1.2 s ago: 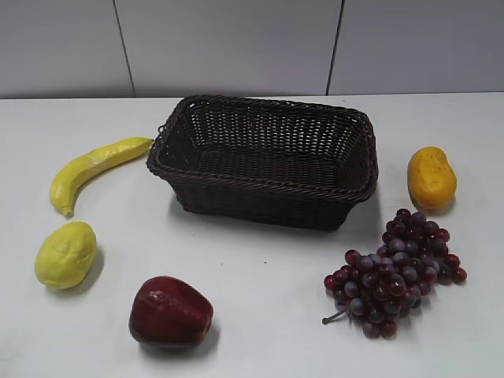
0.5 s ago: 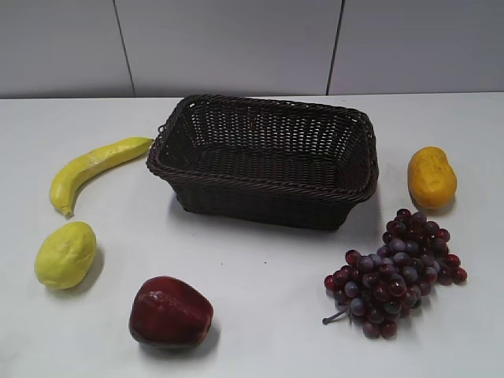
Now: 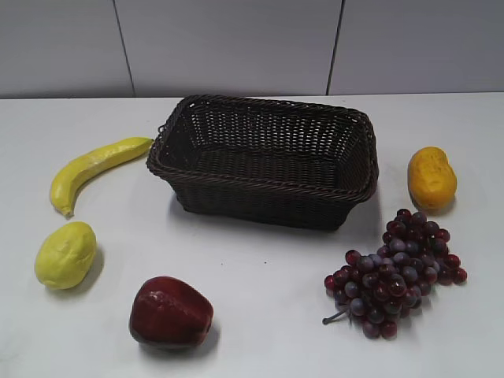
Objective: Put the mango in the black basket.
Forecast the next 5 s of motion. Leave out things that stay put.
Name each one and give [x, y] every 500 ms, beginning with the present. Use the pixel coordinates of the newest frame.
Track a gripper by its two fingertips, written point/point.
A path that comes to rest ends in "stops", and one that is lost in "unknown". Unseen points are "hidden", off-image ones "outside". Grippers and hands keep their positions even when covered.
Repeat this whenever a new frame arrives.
orange mango: [432, 178] [432, 178] [432, 179] [433, 180] [434, 182] [374, 120] [314, 96] [299, 158] [299, 167] stops
black robot gripper: outside outside [436, 155]/[494, 156] [425, 170]/[478, 170] [413, 184]/[463, 185] [354, 127]/[405, 123] [295, 106]/[346, 97] [283, 164]/[331, 155] outside outside outside

